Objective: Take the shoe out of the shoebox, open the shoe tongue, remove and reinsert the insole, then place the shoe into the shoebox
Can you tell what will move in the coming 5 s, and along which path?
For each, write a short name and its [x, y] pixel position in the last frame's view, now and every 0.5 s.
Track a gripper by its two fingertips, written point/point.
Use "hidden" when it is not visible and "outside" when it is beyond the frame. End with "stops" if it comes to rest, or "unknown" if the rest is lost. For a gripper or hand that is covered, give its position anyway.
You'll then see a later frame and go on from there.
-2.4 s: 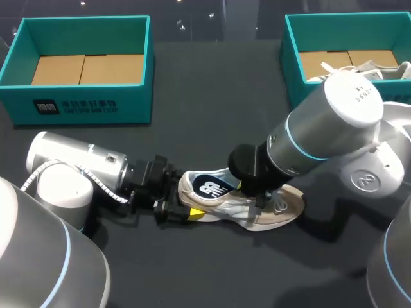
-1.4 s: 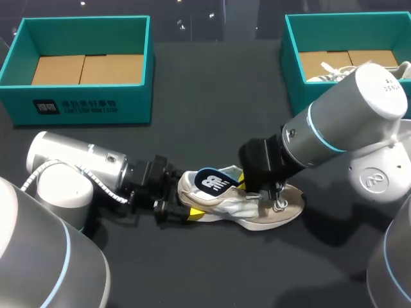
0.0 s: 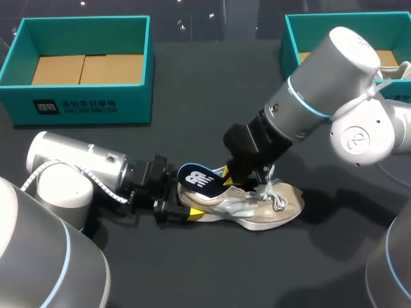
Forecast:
black and blue insole: [228, 193] [227, 192] [227, 192] [223, 191] [219, 190] [218, 188] [218, 188] [217, 188] [206, 181] [200, 177] [193, 163]
robot's right gripper: [226, 185]/[225, 183] [227, 188]/[223, 175] [224, 188]/[220, 178] [220, 188]/[219, 187] [214, 185]/[213, 184] [216, 189]/[213, 183] [211, 186]/[208, 181] [205, 189]/[203, 187] [193, 182]/[193, 181] [188, 177]/[187, 175] [183, 173]/[183, 172]

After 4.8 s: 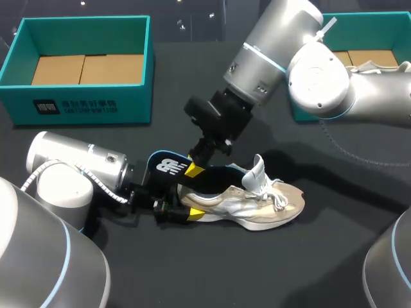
black and blue insole: [200, 176] [182, 144] [192, 130] [213, 134] [222, 131] [233, 140] [240, 142] stops
robot's left gripper: [207, 188]/[204, 214] [207, 188]/[204, 214] [207, 188]/[204, 214] [207, 188]/[204, 214] [207, 188]/[204, 214] [207, 188]/[204, 214] [207, 188]/[204, 214] [206, 186]/[203, 213] [198, 184]/[194, 212] [187, 179]/[181, 208] [184, 175]/[177, 203]
robot's right gripper: [188, 177]/[187, 176] [167, 144]/[167, 142] [177, 124]/[176, 122] [200, 125]/[200, 123] [211, 120]/[211, 118] [225, 125]/[225, 123] [233, 127]/[233, 126] stops

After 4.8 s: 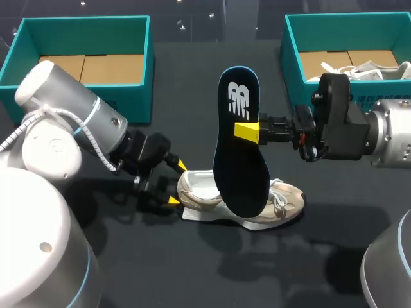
beige and white sneaker: [241, 199] [241, 199] [241, 199] [241, 199] [241, 199] [241, 199] [241, 199] [241, 199] [240, 200] [229, 197] [218, 194]
robot's left gripper: [184, 175]/[177, 203] [185, 167]/[178, 196] [186, 167]/[183, 195] [187, 167]/[183, 195] [188, 161]/[183, 189] [208, 155]/[204, 183] [222, 166]/[221, 187] [224, 176]/[224, 187] [224, 184]/[224, 185] [219, 177]/[219, 178] [210, 175]/[209, 176]

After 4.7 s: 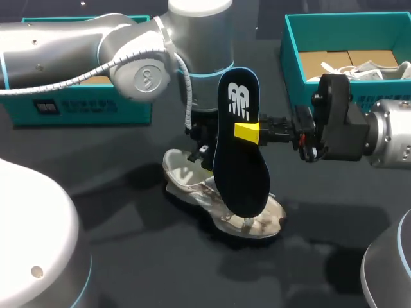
beige and white sneaker: [223, 195] [214, 193] [207, 194] [205, 198] [204, 201] [207, 204] [211, 206] stops
robot's left gripper: [215, 174]/[214, 175] [209, 175]/[208, 176] [211, 169]/[209, 170] [210, 176]/[209, 177] [212, 180]/[211, 180] [217, 185]/[215, 185] [224, 189]/[222, 189] [227, 191]/[226, 191] [247, 179]/[221, 184] [251, 136]/[217, 156] [239, 122]/[210, 147]

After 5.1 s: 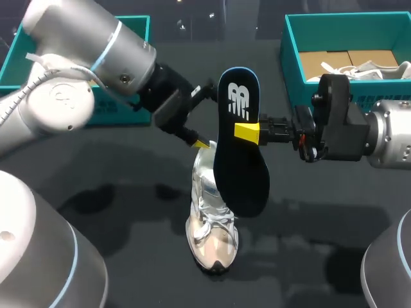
black and blue insole: [240, 144] [240, 144] [241, 142] [266, 123] [268, 109] [263, 105] [251, 110] [242, 108] [235, 107] [228, 103] [223, 102]
robot's left gripper: [239, 120]/[211, 145] [236, 106]/[218, 133] [231, 104]/[220, 132] [214, 90]/[208, 117] [206, 85]/[201, 113] [208, 86]/[202, 113] [211, 88]/[207, 115] [221, 93]/[216, 112] [227, 96]/[224, 108] [227, 100]/[226, 105] [227, 100]/[226, 105]
robot's right gripper: [233, 129]/[233, 128] [233, 129]/[233, 128] [234, 128]/[234, 126] [263, 100]/[263, 100] [267, 84]/[266, 84] [260, 80]/[259, 81] [248, 84]/[247, 86] [239, 82]/[239, 84] [231, 82]/[231, 84] [224, 79]/[224, 81] [221, 80]/[221, 81]

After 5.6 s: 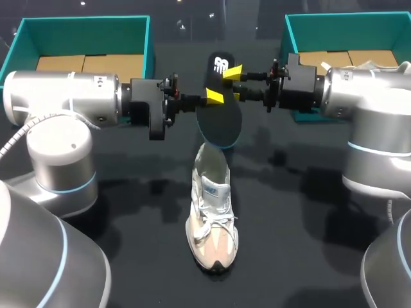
black and blue insole: [220, 102] [198, 102] [184, 99] [184, 91] [180, 88] [175, 88] [173, 93] [178, 109] [180, 118] [185, 120] [190, 123]
robot's left gripper: [222, 101]/[222, 103] [197, 100]/[196, 102] [188, 103]/[188, 105] [187, 99]/[186, 101] [183, 90]/[183, 92] [175, 90]/[175, 92] [177, 92]/[177, 92] [181, 101]/[181, 100] [181, 108]/[181, 107] [187, 111]/[187, 110] [194, 111]/[194, 109]
robot's right gripper: [223, 75]/[223, 86] [244, 75]/[241, 101] [254, 78]/[250, 104] [254, 78]/[250, 104] [254, 78]/[250, 104] [254, 78]/[250, 104] [254, 78]/[251, 104] [254, 78]/[251, 104] [253, 78]/[252, 103] [250, 69]/[258, 94] [239, 56]/[260, 80]

